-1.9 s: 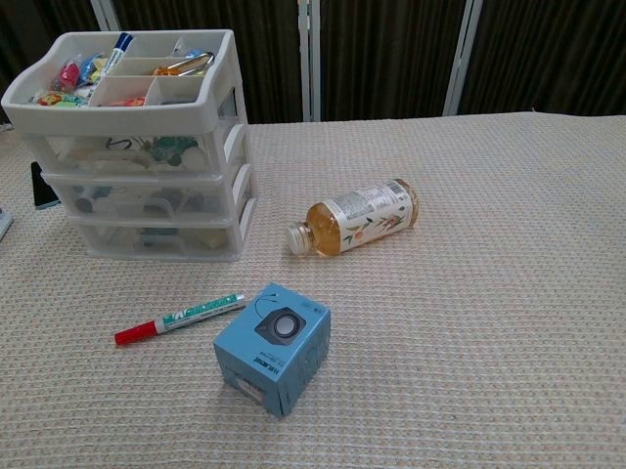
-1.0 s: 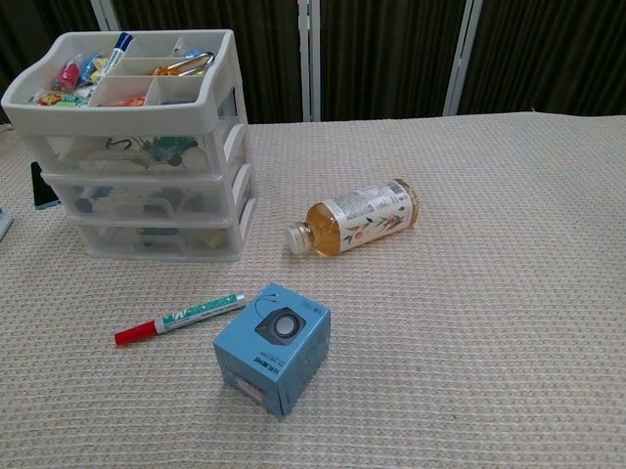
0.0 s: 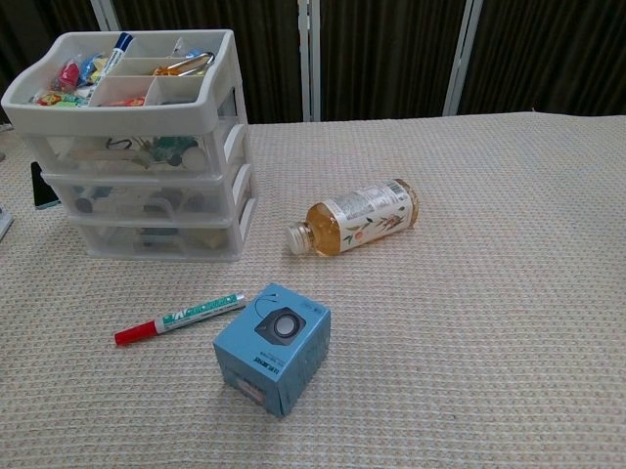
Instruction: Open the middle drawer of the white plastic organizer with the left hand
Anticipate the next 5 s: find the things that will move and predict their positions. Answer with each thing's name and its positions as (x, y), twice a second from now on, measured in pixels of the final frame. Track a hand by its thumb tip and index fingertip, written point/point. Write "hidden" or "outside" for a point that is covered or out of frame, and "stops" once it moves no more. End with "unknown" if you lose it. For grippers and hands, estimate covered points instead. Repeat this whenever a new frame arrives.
clear plastic drawer: (136, 152) (136, 152) (136, 152) (138, 152) (142, 152) (136, 160) (132, 166) (132, 167) (132, 167) (131, 169) (126, 178)
yellow binder clip: (145, 154) (145, 154) (145, 154) (148, 154) (154, 153) (156, 160) (154, 166) (154, 167) (154, 167) (153, 169) (148, 178)
green toy vehicle: (171, 149) (171, 149) (172, 149) (175, 149) (181, 149) (184, 155) (182, 160) (182, 161) (182, 161) (181, 163) (178, 172)
left robot hand: outside outside (64, 277)/(124, 170) (91, 272)/(150, 172) (107, 269)/(164, 173) (107, 276)/(172, 181) (89, 289)/(162, 205) (26, 266)/(117, 171) (2, 216)/(75, 132) (0, 227)/(77, 155) (0, 237)/(72, 186)

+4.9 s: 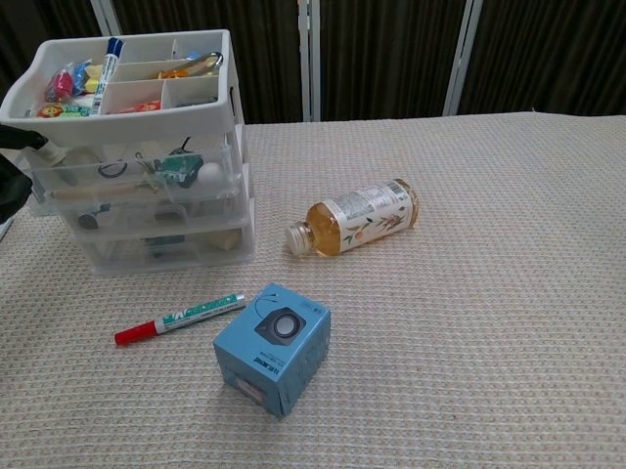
clear plastic drawer: (127, 175) (122, 190) (120, 201) (119, 206) (121, 212) (124, 220) stops
yellow binder clip: (150, 175) (143, 190) (143, 201) (144, 208) (148, 215) (153, 223) stops
green toy vehicle: (179, 169) (177, 182) (176, 192) (177, 197) (182, 201) (187, 208) stops
left robot hand: (0, 234)/(74, 183) (0, 247)/(61, 201) (0, 257)/(53, 214) (0, 247)/(39, 206) (0, 254)/(41, 217) (0, 265)/(42, 230) (0, 242)/(42, 204) (4, 167)/(30, 129) (52, 152)/(66, 114) (114, 191)/(130, 154) (135, 208)/(155, 174)

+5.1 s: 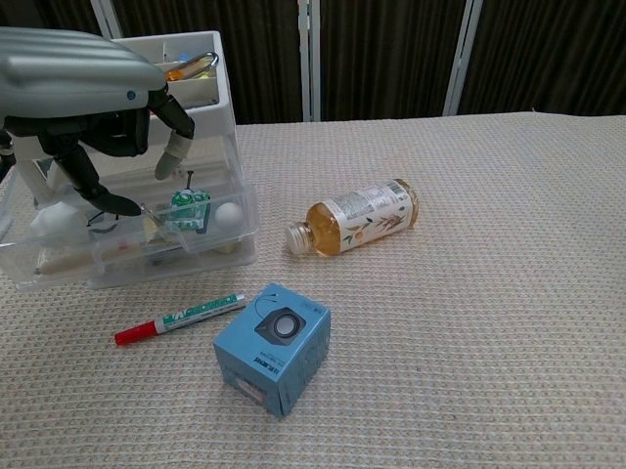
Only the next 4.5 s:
yellow binder clip: (155, 227) (155, 227) (158, 224) (158, 215) (152, 201) (137, 168) (62, 152) hidden hidden hidden
left robot hand: (139, 211)/(159, 178) (134, 218)/(163, 191) (155, 207)/(170, 201) (153, 198)/(162, 198) (145, 181)/(151, 184) (123, 140)/(130, 143) (42, 120)/(51, 123) outside outside outside

